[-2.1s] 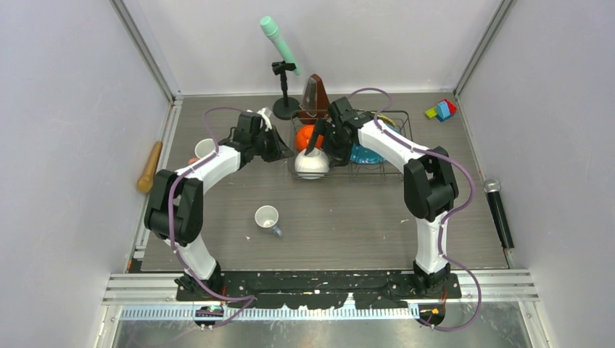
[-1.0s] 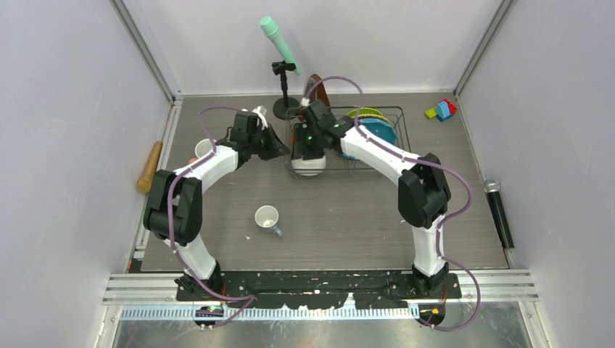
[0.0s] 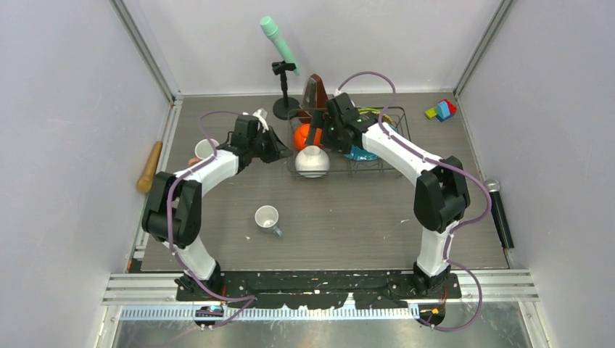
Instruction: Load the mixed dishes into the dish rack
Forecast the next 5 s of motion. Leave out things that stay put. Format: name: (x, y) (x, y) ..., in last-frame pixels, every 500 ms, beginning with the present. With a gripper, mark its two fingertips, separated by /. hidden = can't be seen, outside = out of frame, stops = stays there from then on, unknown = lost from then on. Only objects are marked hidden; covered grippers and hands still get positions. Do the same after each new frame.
white bowl: (312, 162) (313, 174) (314, 175) (315, 176) (314, 176) (313, 176) (319, 175) (324, 175) stops
orange bowl: (307, 137) (306, 149) stops
robot's left gripper: (291, 154)/(292, 154) (292, 168)/(292, 168) (294, 171)/(295, 170) (294, 170)/(295, 170) (294, 170)/(294, 170) (293, 170)/(294, 170) (293, 171)/(294, 171) (287, 170)/(304, 165) (288, 154)/(310, 148) (302, 164)/(321, 160) (309, 170)/(328, 169)
robot's right gripper: (306, 144)/(331, 151) (312, 145)/(339, 148) (306, 167)/(333, 169) (304, 172)/(331, 174) (308, 170)/(322, 167) (308, 171)/(320, 166) (314, 172)/(324, 169) (314, 161)/(339, 165) (324, 155)/(348, 165) (331, 152)/(352, 163) (339, 150)/(360, 160)

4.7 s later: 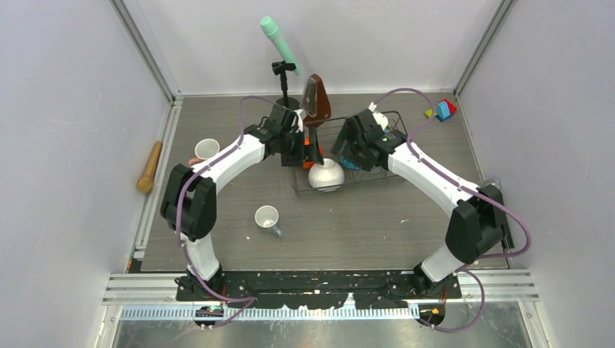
pale blue mug: (268, 219) (268, 219) (268, 219) (268, 219) (267, 222) (276, 192) (301, 146) (305, 117) (314, 115) (327, 118) (341, 121)
robot's left gripper: (304, 166)/(323, 163) (307, 169)/(327, 168) (270, 165)/(296, 167) (250, 213)/(271, 214) (255, 219)/(256, 219) (257, 191)/(258, 191) (288, 152)/(289, 152) (296, 121)/(296, 120) (304, 120)/(304, 119) (310, 122)/(310, 121) (298, 137)/(304, 122)
robot's right gripper: (334, 152)/(355, 163) (340, 151)/(361, 161) (341, 155)/(363, 161) (342, 156)/(364, 162) (339, 160)/(361, 164) (330, 156)/(351, 159) (321, 152)/(338, 152) (332, 106)/(338, 126) (326, 97)/(326, 128) (324, 105)/(324, 126) (345, 109)/(346, 129)

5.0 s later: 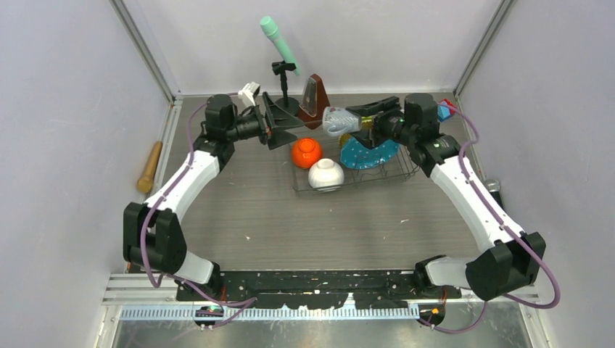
pale blue mug: (341, 121) (387, 151) (391, 155) (394, 158) (395, 162) stops
robot's left gripper: (296, 137)/(303, 122) (248, 148)/(267, 134) (224, 156)/(247, 141) (219, 159)/(243, 145) (219, 159)/(243, 145) (219, 159)/(244, 145) (217, 159)/(242, 145) (212, 155)/(236, 140) (209, 148)/(228, 137) (215, 143)/(224, 139) (221, 141)/(222, 141)
robot's right gripper: (348, 110)/(349, 130) (392, 139)/(403, 156) (396, 145)/(408, 161) (402, 142)/(412, 158) (399, 152)/(408, 166) (398, 157)/(407, 171) (398, 152)/(408, 171) (404, 143)/(415, 164) (406, 131)/(420, 153) (401, 131)/(415, 152) (391, 129)/(405, 149)

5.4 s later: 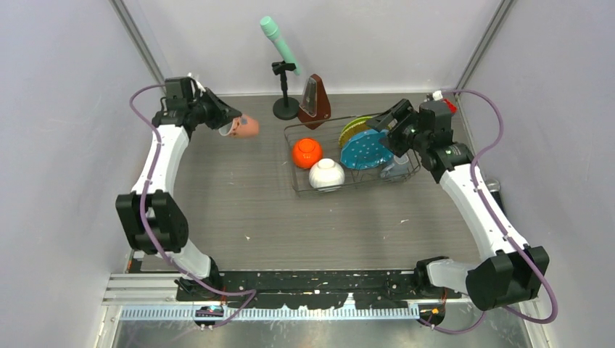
salmon pink mug: (239, 126) (283, 113) (299, 116) (303, 125) (307, 128) (313, 134) (336, 133) (373, 134) (382, 137) (370, 144) (357, 150)
robot's left gripper: (239, 115)/(240, 114) (277, 96)/(277, 95) (290, 103)/(289, 101) (294, 111)/(294, 110) (301, 116)/(301, 115) (299, 125)/(298, 106) (279, 149)/(293, 136) (312, 163)/(326, 162) (322, 156)/(338, 158) (306, 160)/(323, 165) (290, 157)/(312, 161)
robot's right gripper: (367, 122)/(380, 139) (321, 131)/(334, 129) (319, 142)/(335, 118) (317, 141)/(332, 112) (311, 145)/(319, 120) (315, 149)/(322, 128) (341, 145)/(351, 125) (373, 144)/(392, 130) (382, 148)/(403, 137) (366, 151)/(384, 139) (352, 153)/(364, 138)

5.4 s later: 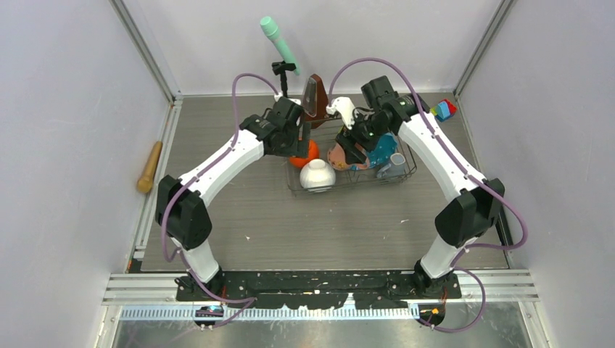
white bowl: (318, 176) (318, 176) (313, 176) (311, 174) (309, 173) (309, 173) (309, 173) (309, 173) (309, 173) (307, 172) (302, 170)
salmon pink mug: (347, 156) (349, 163) (346, 168) (344, 170) (343, 170) (343, 170) (343, 169) (343, 169) (343, 169) (341, 169) (336, 167)
robot's left gripper: (281, 153)/(305, 155) (274, 155)/(297, 154) (269, 155)/(293, 153) (264, 156)/(286, 154) (258, 156)/(281, 153) (248, 154)/(271, 150) (232, 164)/(258, 160) (216, 179)/(241, 173) (201, 171)/(226, 164) (201, 169)/(226, 164) (208, 182)/(233, 178)
robot's right gripper: (348, 160)/(357, 143) (351, 167)/(357, 150) (345, 173)/(349, 155) (344, 177)/(346, 159) (342, 177)/(344, 153) (335, 164)/(339, 138) (372, 127)/(400, 122) (430, 150)/(455, 166) (432, 160)/(455, 175) (419, 163)/(441, 173) (410, 166)/(435, 175)

